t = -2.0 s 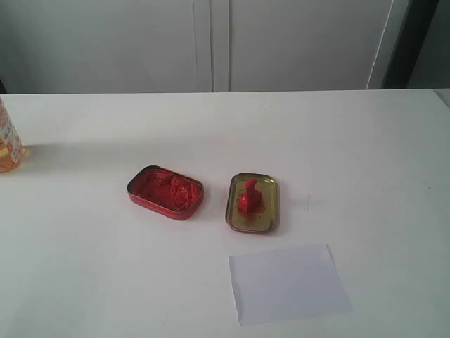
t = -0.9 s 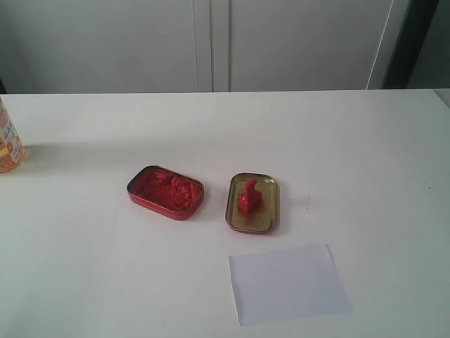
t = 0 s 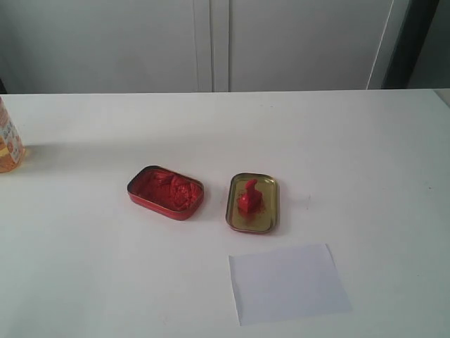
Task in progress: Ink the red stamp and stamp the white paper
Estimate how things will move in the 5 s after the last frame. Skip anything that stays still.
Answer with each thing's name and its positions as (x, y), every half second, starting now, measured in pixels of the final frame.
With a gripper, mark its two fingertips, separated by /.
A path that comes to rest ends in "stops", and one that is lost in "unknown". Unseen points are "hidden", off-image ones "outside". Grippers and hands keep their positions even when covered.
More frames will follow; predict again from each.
robot's right gripper: outside outside outside outside outside (354, 49)/(354, 49) (228, 107)/(228, 107) (226, 145)/(226, 145) (239, 161)/(239, 161) (238, 173)/(258, 185) (240, 185)/(259, 197)

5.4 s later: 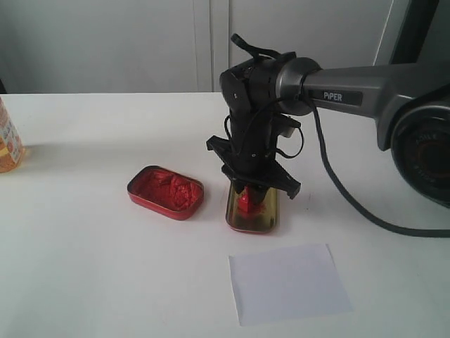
red stamp: (250, 198) (249, 199) (249, 199) (249, 179) (249, 167) (245, 163) (228, 158) (202, 165) (181, 171) (170, 179) (171, 187)
robot's right gripper: (240, 192)/(259, 204) (245, 196)/(252, 201) (245, 195)/(252, 200) (245, 173)/(254, 175) (244, 168)/(252, 167) (244, 169)/(252, 166) (232, 160)/(240, 157) (182, 169)/(190, 166) (169, 180)/(176, 176) (169, 182)/(176, 178) (172, 194)/(179, 190)

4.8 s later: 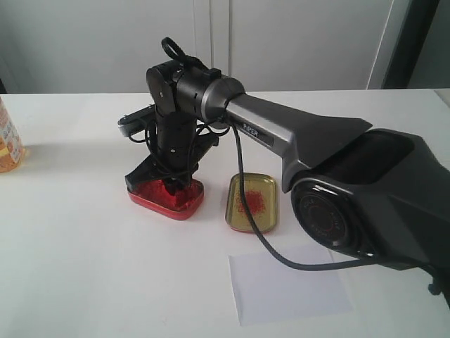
red stamp: (171, 187) (171, 187) (169, 184) (168, 181) (167, 178) (167, 173) (167, 171) (167, 169) (167, 165) (171, 159) (188, 162)
red ink paste tin: (165, 192) (165, 192) (165, 190) (164, 188) (163, 185) (164, 183) (164, 182) (165, 185) (166, 189) stops
robot's right gripper: (172, 193)/(179, 189) (172, 196)/(179, 192) (174, 202)/(181, 198) (172, 196)/(179, 192) (167, 181)/(174, 178) (168, 175)/(174, 172) (168, 175)/(175, 172) (168, 173)/(174, 170) (167, 170)/(173, 167) (167, 157)/(173, 154) (183, 159)/(190, 155)

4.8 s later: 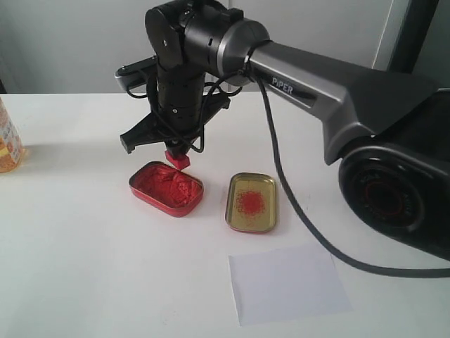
red stamp: (177, 155) (206, 171) (244, 185) (269, 218) (294, 250) (297, 258) (297, 253) (295, 252) (299, 276) (297, 280) (297, 280)
robot's right gripper: (175, 156)/(182, 153) (201, 176)/(208, 172) (241, 182)/(248, 178) (272, 215)/(280, 210) (291, 249)/(299, 245) (289, 255)/(297, 251) (291, 248)/(298, 243) (289, 247)/(296, 243) (293, 270)/(300, 265) (297, 290)/(304, 285) (297, 291)/(304, 286)

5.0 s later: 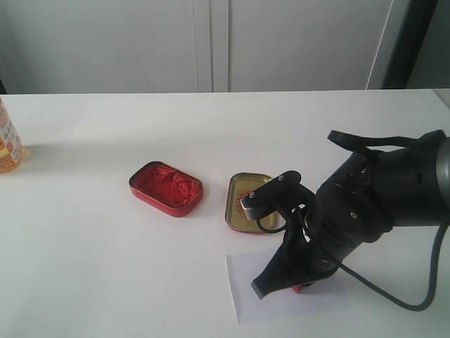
red stamp: (297, 280) (297, 281) (305, 287) (309, 273) (305, 269) (281, 230) (309, 182) (317, 155) (318, 144) (307, 158) (298, 167)
white paper sheet: (285, 283) (285, 283) (294, 292) (298, 295) stops
robot's right gripper: (297, 291)/(304, 286) (296, 290)/(304, 285) (304, 288)/(311, 283) (299, 272)/(307, 267) (295, 268)/(303, 264) (274, 228)/(281, 224) (303, 182)/(312, 181) (313, 145)/(321, 146) (311, 140)/(318, 142) (302, 155)/(307, 160) (285, 165)/(289, 170)

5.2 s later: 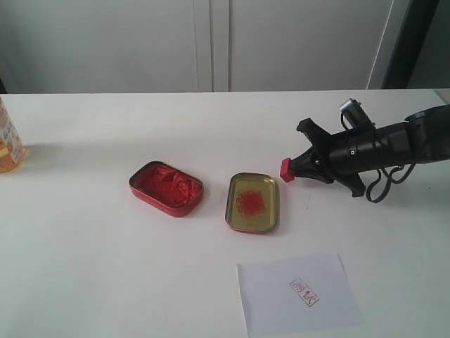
red stamp: (294, 170) (297, 169) (299, 172) (302, 174) (303, 174) stops
robot's right gripper: (286, 166)/(290, 171) (290, 166)/(294, 170) (289, 164)/(296, 172) (294, 169)/(308, 185) (302, 162)/(317, 179) (315, 154)/(330, 166) (326, 167)/(326, 167) (355, 180)/(355, 180) (396, 199)/(396, 199) (402, 210)/(402, 210) (418, 221)/(418, 221)

